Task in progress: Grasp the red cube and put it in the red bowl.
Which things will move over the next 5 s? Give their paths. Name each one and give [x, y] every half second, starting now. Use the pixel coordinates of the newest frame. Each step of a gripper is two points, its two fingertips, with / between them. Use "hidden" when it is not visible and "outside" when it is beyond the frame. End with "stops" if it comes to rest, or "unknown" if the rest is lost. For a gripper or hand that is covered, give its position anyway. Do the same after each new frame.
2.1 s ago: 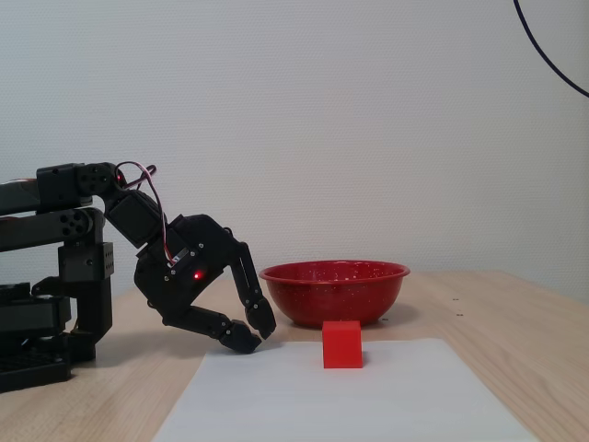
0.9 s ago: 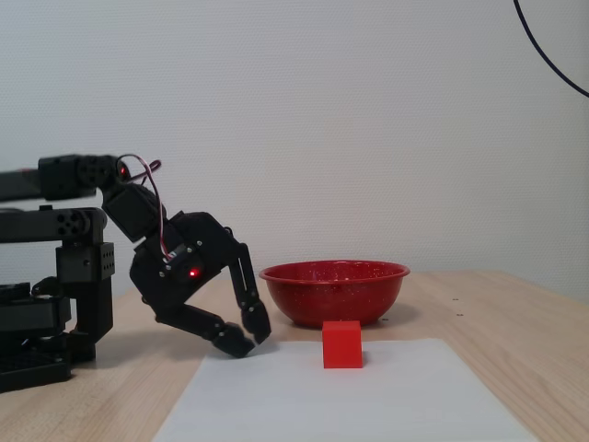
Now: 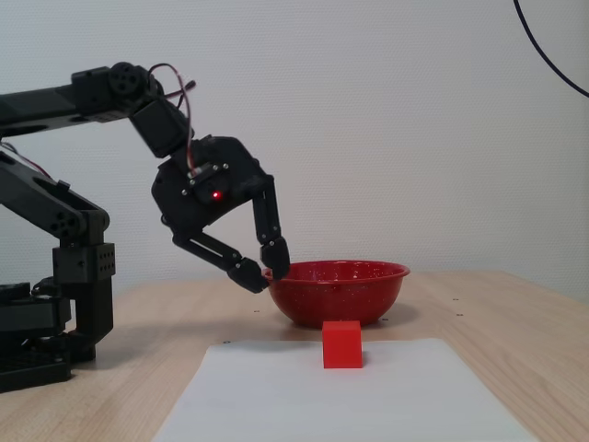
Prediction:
red cube: [342, 344] [342, 344] [342, 344] [342, 344] [342, 344] [342, 344] [342, 344] [342, 344] [351, 344] [366, 326] [366, 293]
black robot gripper: [263, 289]/[279, 278] [279, 283]/[308, 268] [286, 296]/[362, 266] [283, 314]/[391, 286] [292, 329]/[404, 310] [295, 342]/[405, 329] [295, 352]/[405, 344] [305, 356]/[415, 347] [320, 358]/[402, 352] [342, 339]/[397, 334] [345, 307]/[392, 300]

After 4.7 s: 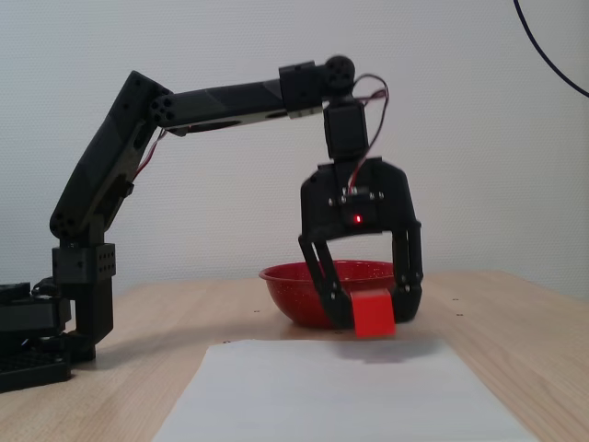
red cube: [372, 313] [362, 280] [353, 247] [347, 227] hidden hidden hidden hidden hidden hidden hidden
black robot gripper: [350, 327]/[399, 321] [343, 294]/[386, 285] [336, 262]/[373, 249] [325, 246]/[363, 229] [311, 253]/[359, 230] [327, 246]/[349, 237] [335, 239]/[345, 235] [323, 232]/[334, 226] [303, 239]/[316, 229] [278, 291]/[290, 279] [274, 332]/[284, 320]

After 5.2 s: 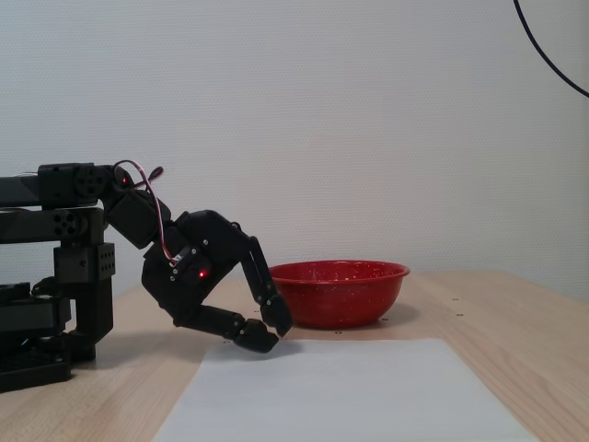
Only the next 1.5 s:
black robot gripper: [272, 347]/[283, 335] [259, 355]/[270, 344] stops

